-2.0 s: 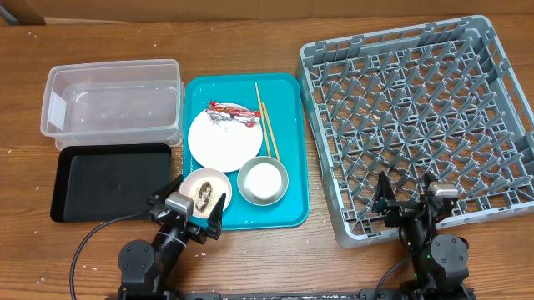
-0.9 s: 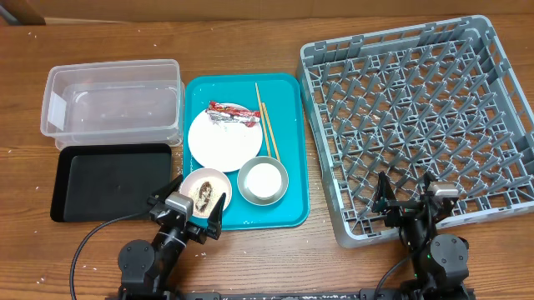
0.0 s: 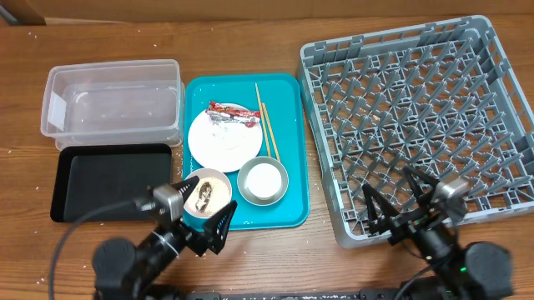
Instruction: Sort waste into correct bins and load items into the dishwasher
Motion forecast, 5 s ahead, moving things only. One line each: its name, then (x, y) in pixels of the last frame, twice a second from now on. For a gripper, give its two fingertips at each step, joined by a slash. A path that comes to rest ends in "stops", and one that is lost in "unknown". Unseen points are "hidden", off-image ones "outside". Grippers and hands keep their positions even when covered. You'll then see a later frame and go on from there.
white cup: (264, 180) (264, 180) (264, 180) (251, 169) (265, 137) (266, 138) (293, 150) (373, 182) (362, 187) (353, 189) (353, 189)
robot's left gripper: (198, 179)/(234, 202) (212, 153)/(243, 150) (230, 176)/(259, 176) (234, 171)/(234, 171) (254, 143)/(254, 143) (259, 145)/(260, 144) (236, 159)/(259, 142) (209, 157)/(241, 141) (209, 160)/(242, 146) (203, 179)/(237, 167) (225, 183)/(227, 182)
robot's right gripper: (365, 185)/(403, 166) (348, 139)/(386, 136) (336, 142)/(371, 141) (336, 143)/(371, 142) (290, 150)/(306, 132) (269, 161)/(276, 137) (297, 146)/(309, 137) (371, 187)/(398, 194) (346, 183)/(386, 192) (338, 138)/(377, 147) (338, 140)/(377, 149)

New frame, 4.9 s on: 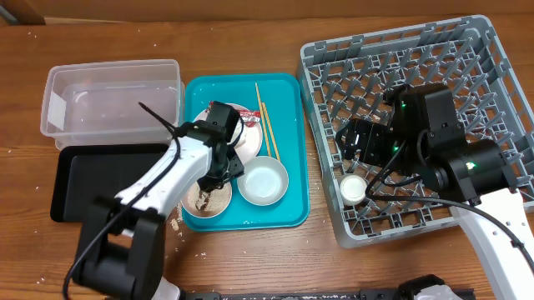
pink bowl: (205, 193) (192, 193) (150, 167) (147, 169) (143, 169) (143, 169) (143, 169) hidden hidden (142, 178) (137, 179)
brown food scrap: (204, 196) (189, 198) (144, 175) (133, 203) (125, 204) (125, 204) hidden hidden hidden hidden hidden
white rice: (209, 196) (194, 198) (146, 176) (140, 194) (139, 188) (139, 188) (139, 189) (140, 192) (140, 193) (139, 193) (134, 193)
robot's left gripper: (217, 183)/(232, 175) (215, 182)/(215, 182) (155, 147)/(155, 147) (137, 157)/(132, 146) (129, 151)/(129, 151) (150, 152)/(151, 151) (158, 160)/(169, 156) (147, 175)/(160, 171) (156, 188)/(175, 186) (147, 190)/(170, 188) (151, 201)/(171, 197)

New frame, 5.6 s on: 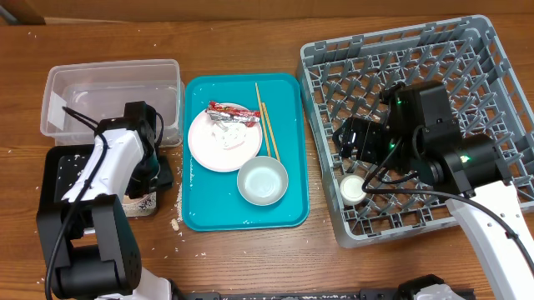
pink bowl: (131, 181) (130, 186) (125, 188) (118, 187) (117, 187) (124, 186) (135, 167) (139, 163) (135, 165) (135, 166) (170, 161)
black tray: (99, 182) (99, 182) (99, 182) (99, 182) (99, 182) (100, 188) (101, 195) stops
robot's left gripper: (146, 196)/(164, 191) (146, 199)/(163, 195) (128, 198)/(147, 189) (129, 191)/(148, 182) (135, 190)/(150, 183) (147, 194)/(147, 194) (160, 148)/(160, 148) (137, 152)/(137, 152) (129, 154)/(129, 154) (132, 152)/(132, 152) (187, 154)/(187, 154)

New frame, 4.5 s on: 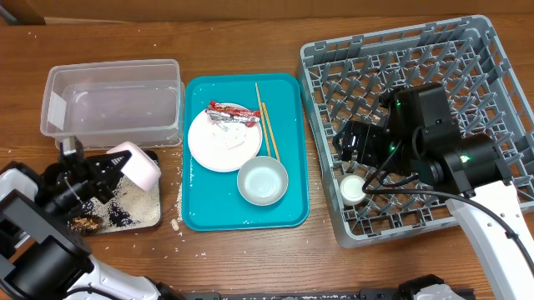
pink bowl: (135, 166) (170, 161) (203, 193) (211, 202) stops
red foil wrapper: (233, 114) (233, 114) (233, 114) (233, 114) (233, 114) (232, 114) (229, 107) (226, 98) hidden (224, 95) (229, 103)
robot's left gripper: (132, 152)/(132, 152) (187, 154)/(187, 154) (226, 188)/(227, 188) (217, 196)/(244, 190) (212, 111)/(247, 105) (213, 113)/(242, 107) (221, 119)/(222, 119) (171, 80)/(178, 77) (206, 93)/(238, 88) (204, 109)/(226, 89) (207, 97)/(207, 97)

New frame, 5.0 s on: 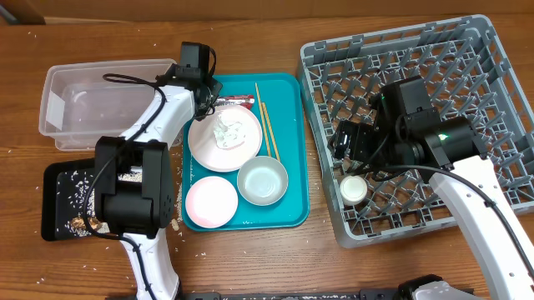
red foil wrapper: (229, 103) (216, 111) (145, 117) (128, 122) (132, 119) (132, 119) hidden (131, 112) stops
crumpled white napkin: (228, 134) (228, 134) (228, 134) (229, 133) hidden hidden (137, 123) (133, 123) stops
robot's left gripper: (207, 97)/(207, 97) (196, 92)/(196, 92) (127, 101)/(151, 80) (219, 126)/(256, 130) (229, 142)/(229, 142) (136, 98)/(139, 97) (127, 130)/(165, 114) (135, 147)/(192, 142) (126, 132)/(186, 137) (158, 169)/(206, 178) (181, 175)/(222, 187)

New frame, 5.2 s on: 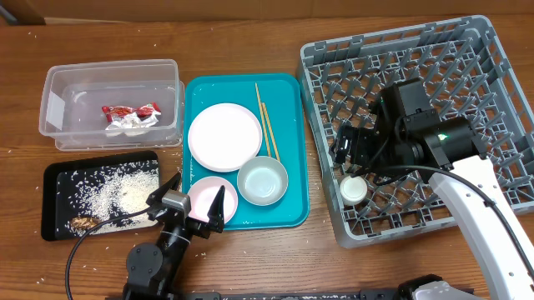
grey bowl: (263, 181) (263, 181) (263, 181) (270, 181) (275, 181) (273, 172) (288, 149) (333, 129) (378, 108) (391, 108) (382, 122)
robot's right gripper: (331, 152)/(371, 162) (326, 134)/(364, 144) (264, 175)/(290, 169) (276, 181)/(288, 180) (272, 165)/(297, 163) (293, 178)/(297, 178) (363, 108)/(364, 108) (465, 105)/(465, 105) (416, 109)/(416, 109) (359, 112)/(376, 113) (232, 177)/(253, 174)

